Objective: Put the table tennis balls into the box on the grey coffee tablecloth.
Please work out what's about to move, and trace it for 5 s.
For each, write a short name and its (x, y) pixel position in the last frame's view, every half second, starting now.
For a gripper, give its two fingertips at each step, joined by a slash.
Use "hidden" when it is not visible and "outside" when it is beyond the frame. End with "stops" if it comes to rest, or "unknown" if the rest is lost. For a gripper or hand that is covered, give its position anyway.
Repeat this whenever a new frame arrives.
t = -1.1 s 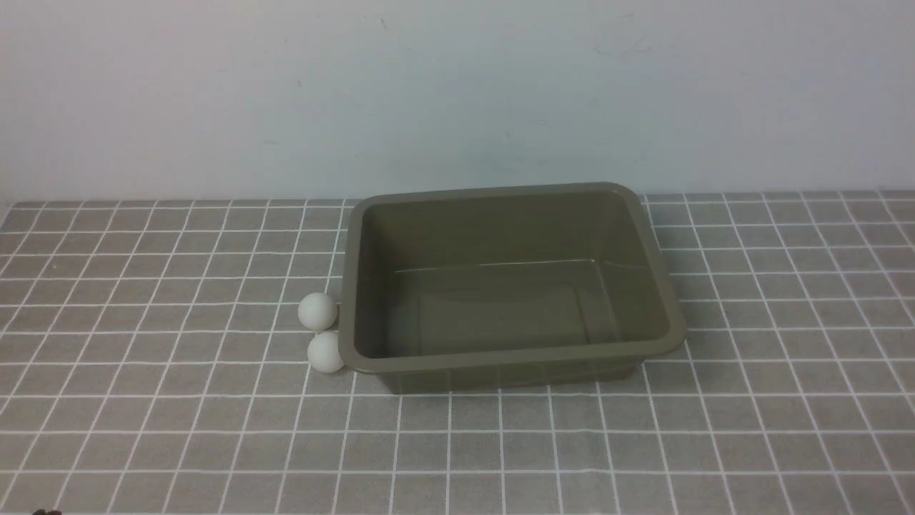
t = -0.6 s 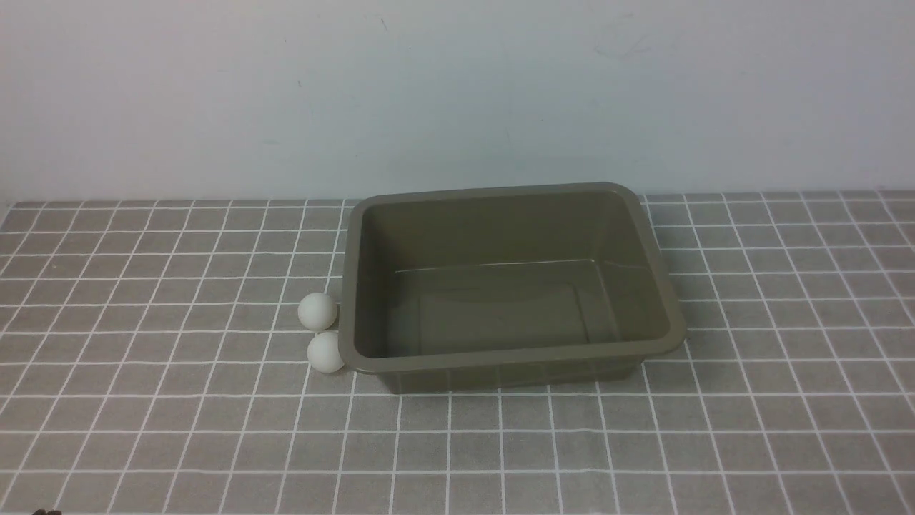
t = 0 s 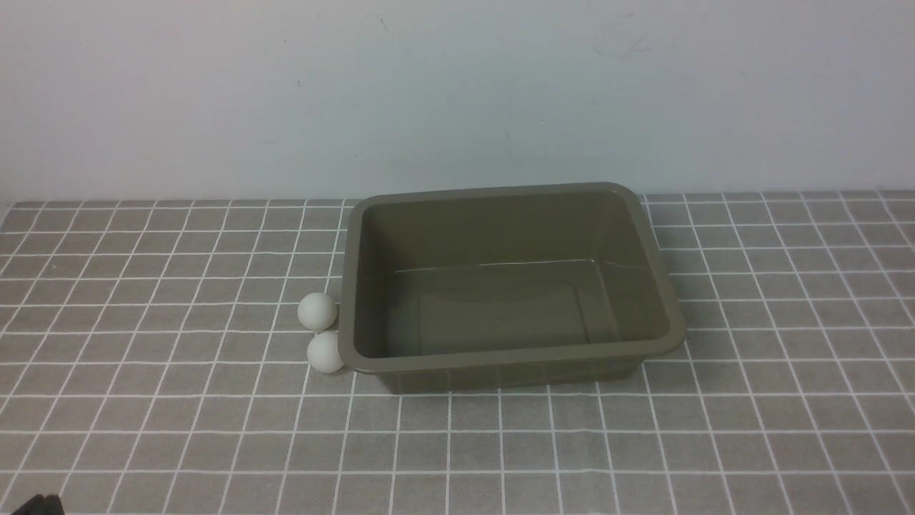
white table tennis ball: (327, 352) (327, 352) (327, 352) (327, 352) (325, 354) (323, 356) (340, 353) (396, 340) (433, 332) stops
olive green plastic box: (509, 286) (509, 286) (509, 286) (510, 286) (515, 287) (520, 287) (525, 288) stops
robot's left gripper: outside outside (193, 386)/(193, 386) (286, 344)/(286, 344) (302, 332)/(347, 339) (308, 343)/(353, 350) (328, 294)/(360, 300) (401, 244)/(449, 257) (245, 237)/(249, 236) (290, 290)/(332, 296) (301, 302)/(331, 306)

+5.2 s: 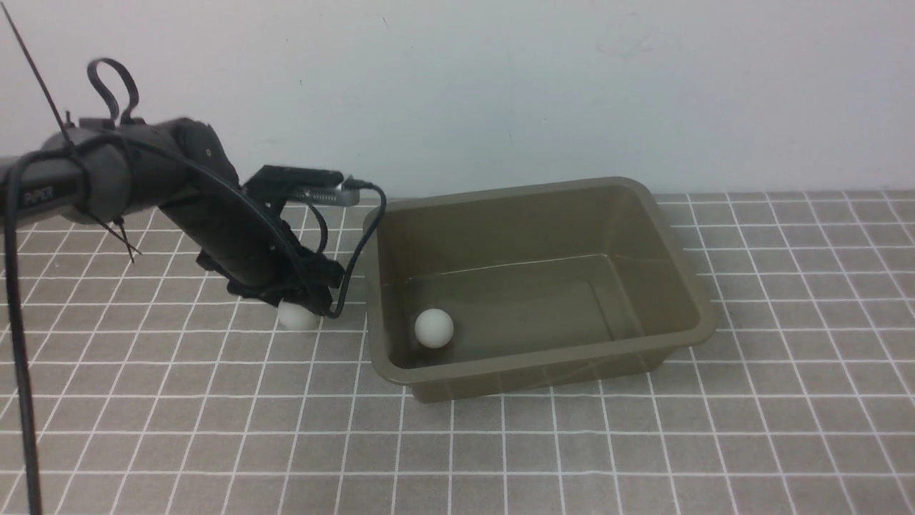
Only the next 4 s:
white table tennis ball: (297, 310) (401, 304) (533, 337) (611, 345) (634, 344) stops
robot's left gripper: (295, 301)/(325, 307) (456, 239)/(487, 250) (422, 180)/(452, 189) (155, 171)/(155, 171) outside (45, 450)/(45, 450) outside stops

